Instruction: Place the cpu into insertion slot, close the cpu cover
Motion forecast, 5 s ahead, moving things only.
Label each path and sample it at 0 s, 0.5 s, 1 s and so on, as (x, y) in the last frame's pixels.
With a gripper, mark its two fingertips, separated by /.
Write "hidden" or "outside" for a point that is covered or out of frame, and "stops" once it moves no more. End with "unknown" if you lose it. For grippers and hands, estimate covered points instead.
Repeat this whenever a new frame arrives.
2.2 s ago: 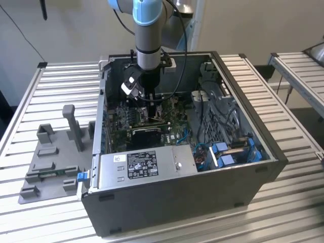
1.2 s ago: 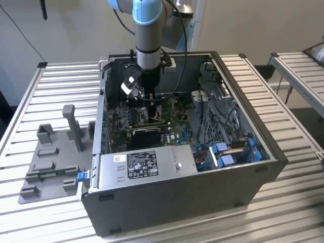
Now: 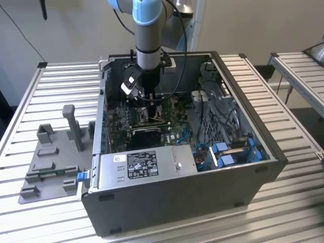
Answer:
black two-finger gripper: (152, 118)/(151, 110) (152, 118)/(151, 110) (152, 120)/(151, 109) (152, 118)/(151, 105) (151, 112)/(151, 100) (151, 107)/(151, 95) (152, 106)/(151, 94) (154, 106)/(154, 94) (159, 105)/(159, 93) (162, 104)/(161, 93) (164, 104)/(163, 92)

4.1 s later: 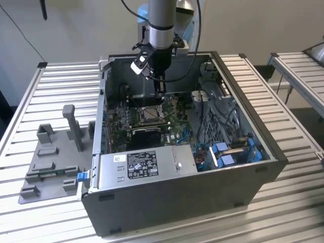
black two-finger gripper: (160, 105)/(159, 93) (162, 104)/(161, 93) (164, 104)/(163, 92) (166, 103)/(165, 92) (167, 103)/(166, 92) (167, 103)/(166, 92) (168, 103)/(167, 92) (169, 103)/(168, 92) (174, 103)/(172, 92) (179, 103)/(177, 92) (184, 103)/(182, 92)

